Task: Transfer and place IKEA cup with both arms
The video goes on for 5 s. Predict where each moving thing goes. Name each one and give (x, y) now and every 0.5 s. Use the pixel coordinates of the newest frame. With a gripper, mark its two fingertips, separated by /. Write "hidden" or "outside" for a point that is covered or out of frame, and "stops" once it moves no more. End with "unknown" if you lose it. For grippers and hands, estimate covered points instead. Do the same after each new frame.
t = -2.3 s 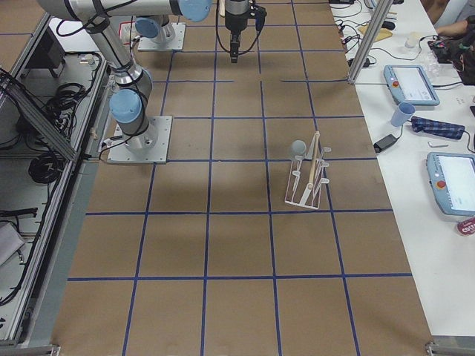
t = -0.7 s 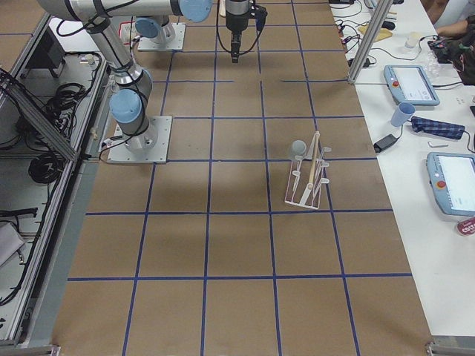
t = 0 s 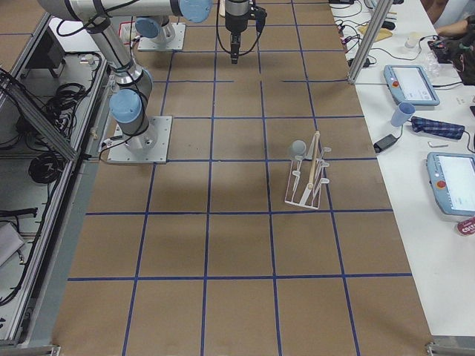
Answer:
robot's right gripper: (236, 47)/(234, 63) (244, 57)/(247, 74) (260, 83)/(270, 99) (273, 105)/(288, 118) (279, 126)/(296, 138) (282, 134)/(299, 146) (286, 138)/(304, 150) (288, 141)/(305, 153) (288, 143)/(305, 155) stops

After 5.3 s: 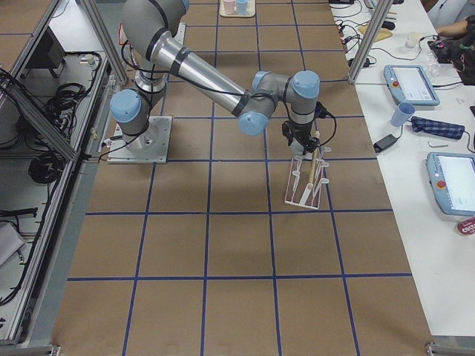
pale grey IKEA cup: (299, 147) (293, 140) (286, 132) (279, 121) (265, 84) (257, 61) hidden hidden hidden hidden hidden
robot's left gripper: outside outside outside outside outside outside outside (258, 5)/outside (251, 8)/outside stops
robot's right gripper: (291, 145)/(304, 154) (287, 141)/(301, 151) (282, 136)/(296, 145) (271, 117)/(285, 127) (259, 76)/(271, 88) (247, 40)/(257, 55) (243, 18)/(252, 33) (241, 10)/(250, 25) stops

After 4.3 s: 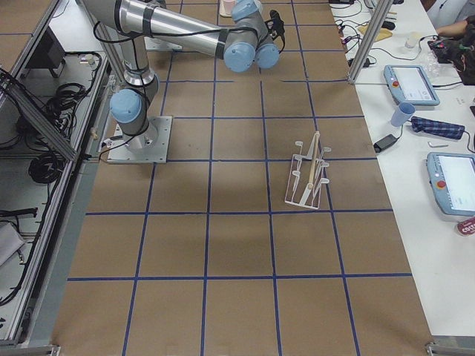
robot's left gripper: (249, 7)/outside (248, 7)/outside (248, 6)/outside (249, 2)/(249, 1) (249, 1)/outside (251, 3)/(251, 2) (259, 9)/(259, 9) (252, 3)/(252, 3) outside outside outside
robot's right gripper: (246, 11)/(253, 26) (244, 10)/(250, 24) (243, 9)/(249, 23) (242, 8)/(249, 23) (245, 5)/(251, 21) (247, 3)/(253, 25) (248, 9)/(251, 33) (244, 17)/(243, 42) (239, 33)/(236, 56) (240, 43)/(235, 59) (236, 49)/(231, 62)

